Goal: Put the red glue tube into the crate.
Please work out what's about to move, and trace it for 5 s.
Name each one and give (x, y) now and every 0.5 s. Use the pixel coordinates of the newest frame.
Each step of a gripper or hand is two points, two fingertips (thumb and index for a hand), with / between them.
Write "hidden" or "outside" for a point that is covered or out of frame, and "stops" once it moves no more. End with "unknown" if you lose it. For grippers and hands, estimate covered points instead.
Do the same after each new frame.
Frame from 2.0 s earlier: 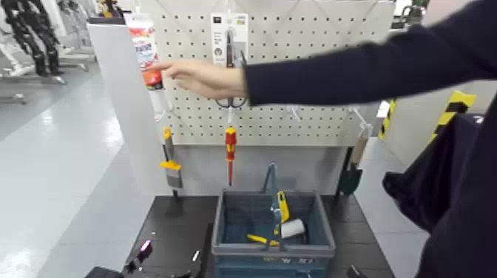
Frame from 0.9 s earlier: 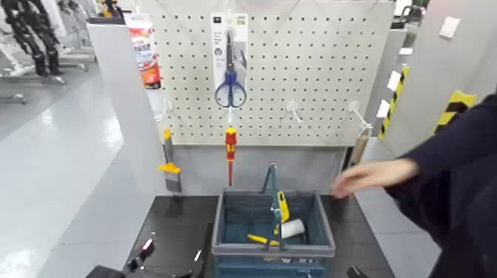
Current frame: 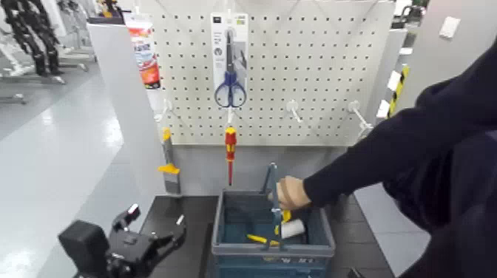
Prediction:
red and white glue tube: (147, 63) (148, 63) (148, 63) (148, 63) (148, 63) (148, 63) (147, 62) (150, 62) (153, 61) (158, 48) (174, 29)
yellow-handled paint roller: (288, 217) (291, 194) (308, 157) (301, 160) (295, 158) stops
packaged yellow pliers: (276, 244) (276, 244) (276, 244) (276, 244) (276, 244) (276, 244) (275, 237) (290, 218) (363, 186) (462, 164) (495, 163)
hand on the right: (276, 200)/(271, 196) (302, 163)/(301, 157) (307, 124)/(309, 120) (310, 137)/(311, 130) (305, 242)/(297, 235) (291, 248)/(285, 244) (292, 236)/(284, 230) (306, 203)/(295, 196) (376, 153)/(363, 152) (467, 113)/(453, 113) (478, 114)/(465, 113)
hand on the left: outside outside outside outside outside outside outside outside outside (456, 134)/(436, 142) (481, 132)/(467, 140)
robot's left gripper: (139, 212)/(185, 222) (121, 172)/(164, 183) (111, 130)/(150, 143) (106, 93)/(144, 109) (108, 68)/(143, 85) (122, 65)/(150, 81) (139, 63)/(162, 78) (158, 64)/(168, 70) (163, 64)/(165, 65) (164, 51)/(166, 53) (181, 27)/(183, 29)
robot's right gripper: outside/(351, 274) outside/(350, 274) outside/(347, 273) outside/(345, 272) outside/(343, 271) outside/(341, 270) stops

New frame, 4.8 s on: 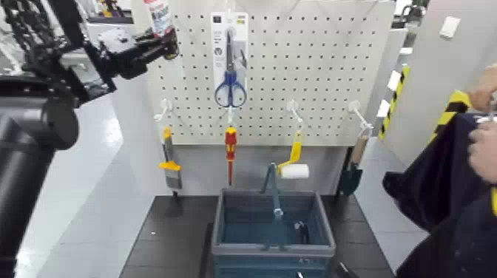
red and white glue tube: (165, 29) (188, 29) (206, 64) (224, 98) (241, 133) (240, 157) (239, 182) (237, 191) (238, 209) (242, 235) (245, 241)
packaged yellow pliers: (495, 163) hidden hidden hidden (492, 124) (452, 95) (413, 66) (394, 60) (385, 59) (384, 58) (381, 58)
hand on the right: (487, 110)/(474, 105) (465, 120)/(453, 124) (466, 104)/(452, 107) (468, 88)/(452, 89) (469, 72)/(452, 71) (447, 43)/(435, 40) (426, 13)/(419, 9) (416, 5)/(411, 6) (430, 20)/(424, 23) (410, 104)/(400, 104) (312, 226)/(298, 226)
hand on the left: (483, 126)/(470, 134) (477, 141)/(464, 148) (477, 130)/(463, 136) (476, 118)/(463, 124) (476, 106)/(462, 112) (441, 76)/(428, 80) (406, 46)/(394, 48) (386, 45)/(374, 46) (408, 73)/(392, 76) (455, 111)/(435, 116) outside
robot's left gripper: (174, 32)/(176, 34) (197, 29)/(200, 31) (224, 58)/(226, 60) (243, 98)/(245, 100) (250, 134)/(252, 136) (249, 163)/(251, 165) (247, 186)/(249, 187) (243, 193)/(245, 194) (242, 195)/(247, 198) (234, 192)/(250, 203) (229, 190)/(249, 205)

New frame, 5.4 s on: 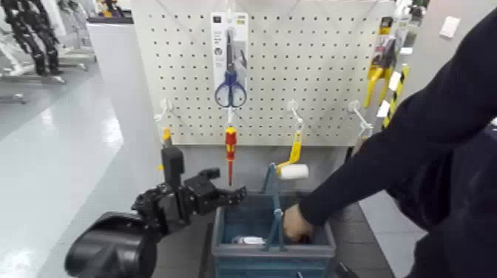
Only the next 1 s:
hand on the right: (294, 239)/(286, 235) (296, 238)/(288, 235) (311, 211)/(301, 207)
robot's left gripper: (218, 173)/(244, 190) (174, 180)/(215, 194) (162, 228)/(207, 239)

